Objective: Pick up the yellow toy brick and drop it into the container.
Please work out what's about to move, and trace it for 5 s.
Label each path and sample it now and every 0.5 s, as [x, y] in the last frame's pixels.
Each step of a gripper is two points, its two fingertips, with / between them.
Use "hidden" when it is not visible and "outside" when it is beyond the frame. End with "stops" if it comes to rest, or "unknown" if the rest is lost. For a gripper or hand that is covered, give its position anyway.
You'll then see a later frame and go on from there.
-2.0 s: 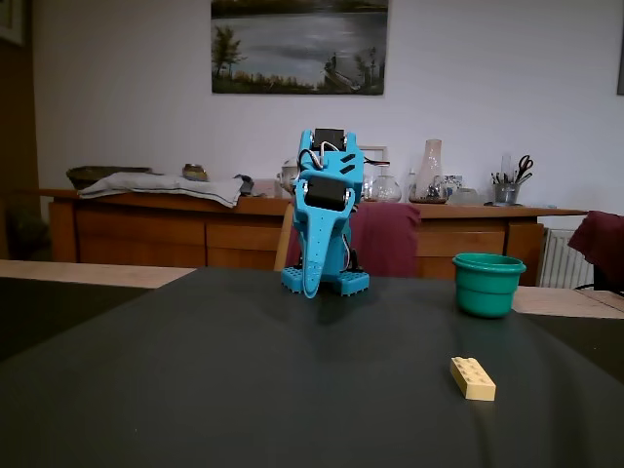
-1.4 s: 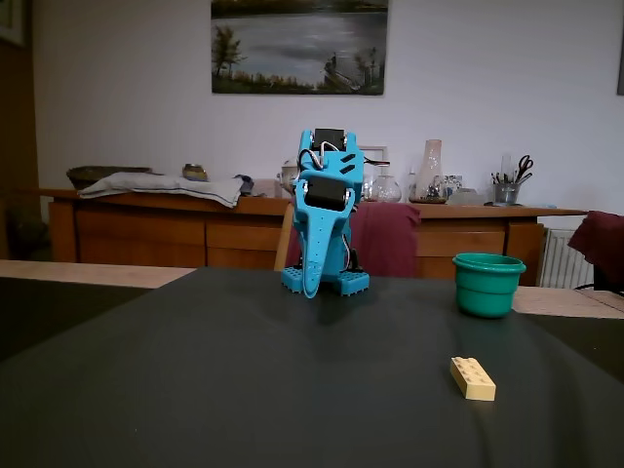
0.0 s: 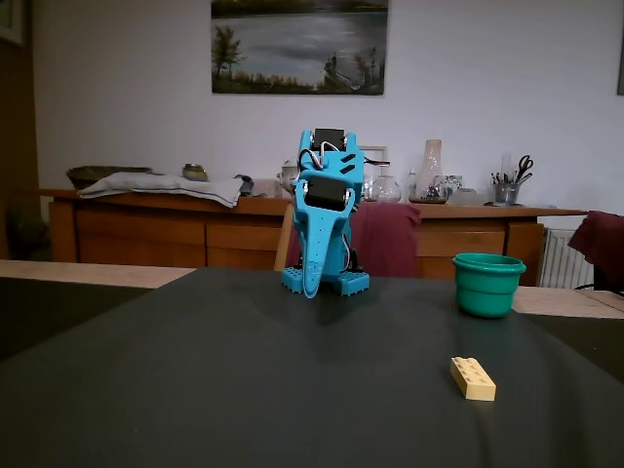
gripper: [312, 293]/[312, 293] [312, 293]/[312, 293] [312, 293]/[312, 293] [312, 293]/[312, 293] [312, 293]/[312, 293] [312, 293]/[312, 293] [312, 293]/[312, 293] [312, 293]/[312, 293] [312, 293]/[312, 293] [311, 280]/[311, 280] [339, 216]/[339, 216]

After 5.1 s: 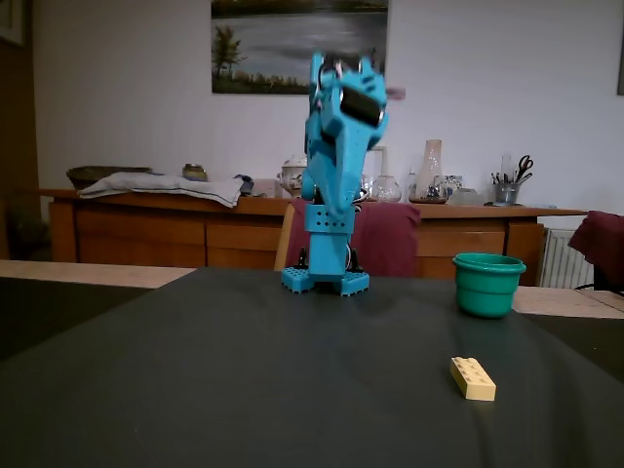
yellow toy brick: [473, 378] [473, 378] [473, 378] [473, 378] [473, 378] [473, 378] [474, 379] [477, 379] [468, 376] [472, 306] [508, 232]
gripper: [344, 212]/[344, 212] [419, 248]/[419, 248] [476, 298]/[476, 298] [483, 316]/[483, 316] [462, 324]/[462, 324] [463, 336]/[508, 336] [457, 368]/[502, 369] [458, 388]/[505, 390] [455, 389]/[469, 389] [462, 319]/[475, 318] [498, 239]/[508, 238]

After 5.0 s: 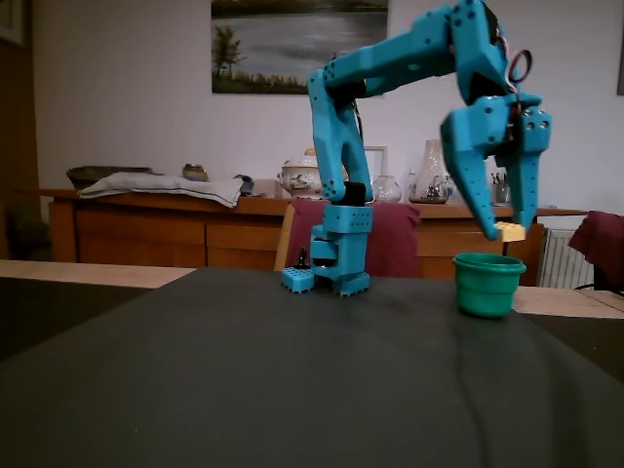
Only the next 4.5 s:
yellow toy brick: [508, 232] [500, 232] [489, 232] hidden hidden hidden hidden hidden hidden hidden
gripper: [498, 239]/[508, 238] [492, 238]/[500, 237] [480, 236]/[487, 236] [480, 237]/[492, 236] [493, 125]/[495, 123] [340, 76]/[340, 76] [300, 171]/[300, 171] [293, 278]/[293, 278] [292, 284]/[292, 284] [295, 284]/[295, 284]

